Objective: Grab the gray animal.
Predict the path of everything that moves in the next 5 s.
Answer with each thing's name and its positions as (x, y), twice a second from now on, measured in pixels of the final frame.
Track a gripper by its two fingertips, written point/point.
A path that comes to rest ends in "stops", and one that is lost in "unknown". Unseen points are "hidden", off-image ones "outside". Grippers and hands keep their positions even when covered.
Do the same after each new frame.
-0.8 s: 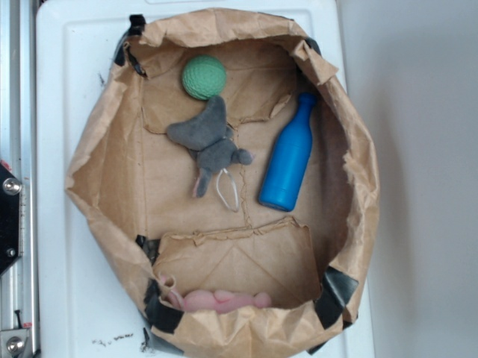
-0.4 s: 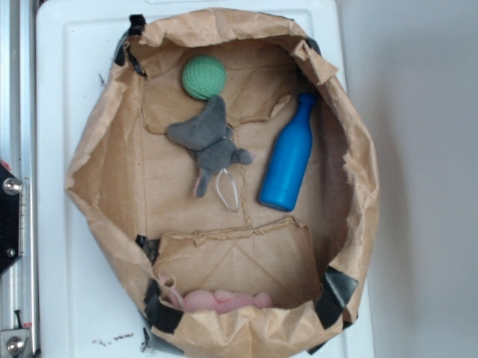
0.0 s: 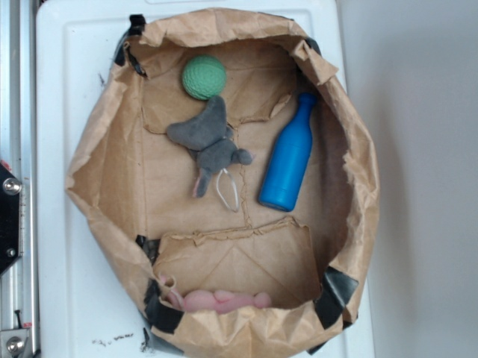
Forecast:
black robot gripper: outside outside outside (271, 182)/(301, 94) (265, 179)/(308, 97) (199, 151)/(266, 97) (219, 138)/(283, 91) (227, 158)/(285, 116) (209, 163)/(268, 124) (199, 161)/(259, 121) (200, 159)/(259, 120)

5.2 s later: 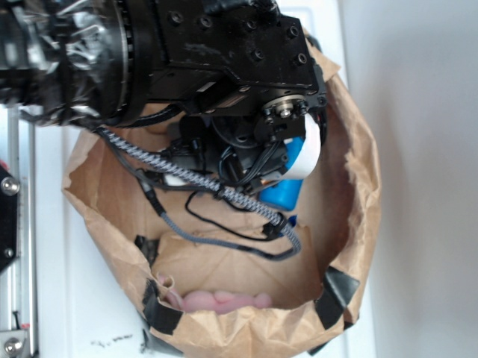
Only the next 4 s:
gray plush elephant: (209, 142) (209, 142) (198, 139) (203, 139) (209, 139) (211, 139) (209, 139) (217, 134) (226, 125)
black robot gripper: (200, 159)/(260, 119) (184, 141)/(242, 102) (170, 145)/(226, 108) (180, 147)/(232, 109) (194, 148)/(240, 107) (199, 152)/(232, 122) (200, 152)/(224, 130) (210, 147)/(232, 121) (229, 138)/(246, 104)

